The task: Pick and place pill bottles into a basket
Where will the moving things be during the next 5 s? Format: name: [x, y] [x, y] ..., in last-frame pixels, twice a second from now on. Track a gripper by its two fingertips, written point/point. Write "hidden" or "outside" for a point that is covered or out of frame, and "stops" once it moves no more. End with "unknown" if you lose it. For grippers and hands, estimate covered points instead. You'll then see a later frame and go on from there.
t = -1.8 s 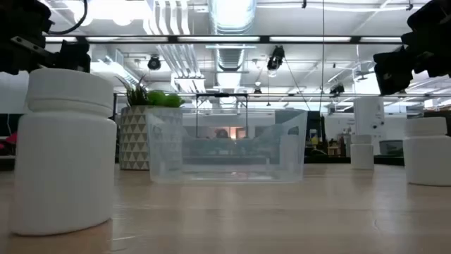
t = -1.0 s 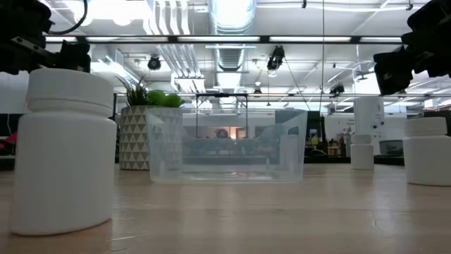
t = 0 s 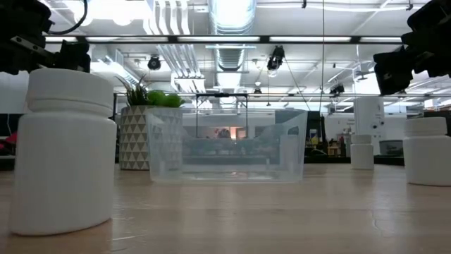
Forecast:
robot's right gripper: [401, 41]/[375, 59] [401, 41]/[375, 59] [401, 41]/[375, 59] [401, 41]/[375, 59] [399, 22]/[374, 44] outside outside outside outside/[375, 11] [431, 18]/[395, 38] [434, 40]/[396, 59]

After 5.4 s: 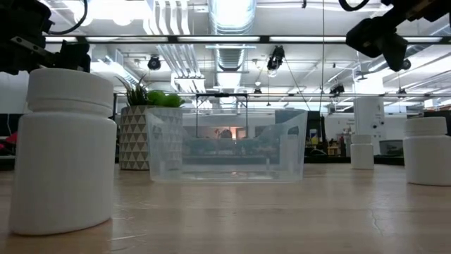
white pill bottle: [428, 151] [428, 151] [428, 151] [428, 151] [428, 151] [427, 151] [425, 149] [418, 130] [384, 93] [334, 83] [284, 73]
robot's right gripper: outside/[397, 70] outside/[382, 78] outside/[379, 100] outside/[378, 122] outside/[384, 138] [446, 127]/[392, 135] [434, 130]/[402, 135] [428, 110]/[400, 119] [382, 64]/[365, 75] [319, 43]/[308, 54] [271, 46]/[265, 55]

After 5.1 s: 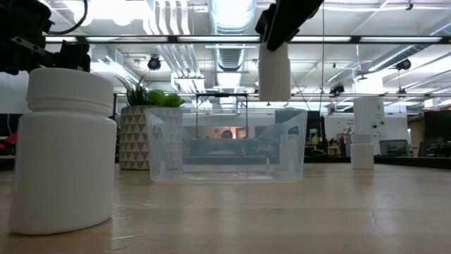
white pill bottle: [274, 71] [276, 106] [281, 125] [284, 132] [289, 138] [294, 144] [297, 148] stops
clear plastic basket: [226, 145] [227, 145] [229, 145] [231, 145] [235, 145] [240, 145] stops
robot's right gripper: [270, 51]/[265, 60] [275, 91]/[270, 97] [276, 103]/[270, 110] [280, 113]/[273, 119] [293, 128]/[283, 133] [285, 115]/[274, 122] [274, 86]/[267, 101] [297, 82]/[286, 96] [319, 80]/[305, 95] [359, 85]/[344, 97] [364, 102]/[350, 111]

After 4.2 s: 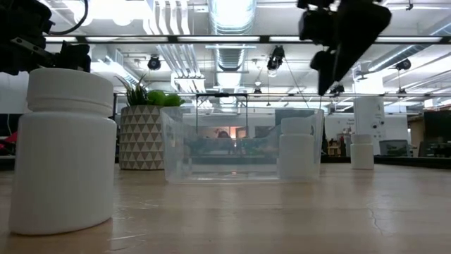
white pill bottle: [362, 152] [362, 152] [362, 152] [362, 152] [362, 152] [362, 152] [362, 152] [362, 152] [358, 146] [340, 116] [322, 87]
robot's right gripper: [334, 80]/[320, 94] [368, 95]/[352, 105] [354, 101]/[344, 110] [346, 116]/[341, 124] [352, 124]/[347, 132] [355, 127]/[349, 135] [358, 136]/[353, 143] [360, 141]/[355, 148] [358, 145]/[356, 147] [354, 118]/[352, 122] [325, 69]/[323, 75]

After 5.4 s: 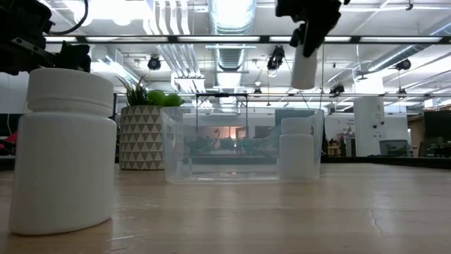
white pill bottle: [304, 66] [278, 75] [283, 116] [281, 130] [281, 139] [281, 142] [279, 147] stops
robot's right gripper: [306, 57]/[302, 65] [281, 65]/[275, 73] [284, 105]/[277, 110] [281, 120]/[275, 124] [281, 125]/[274, 127] [286, 126]/[278, 128] [288, 126]/[278, 128] [286, 113]/[275, 117] [271, 79]/[267, 88] [271, 80]/[268, 89] [269, 76]/[267, 87]

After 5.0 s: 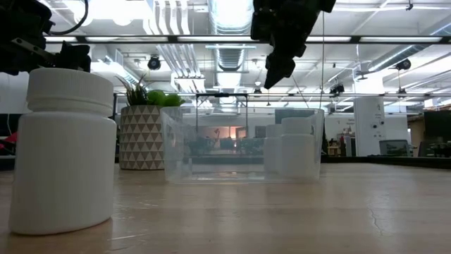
robot's right gripper: [269, 76]/[267, 87] [260, 66]/[260, 86] [283, 82]/[277, 97] [293, 101]/[286, 112] [289, 113]/[283, 122] [288, 130]/[284, 136] [289, 138]/[288, 142] [289, 138]/[287, 142] [288, 138]/[287, 141] [289, 137]/[288, 139] [280, 102]/[278, 107]

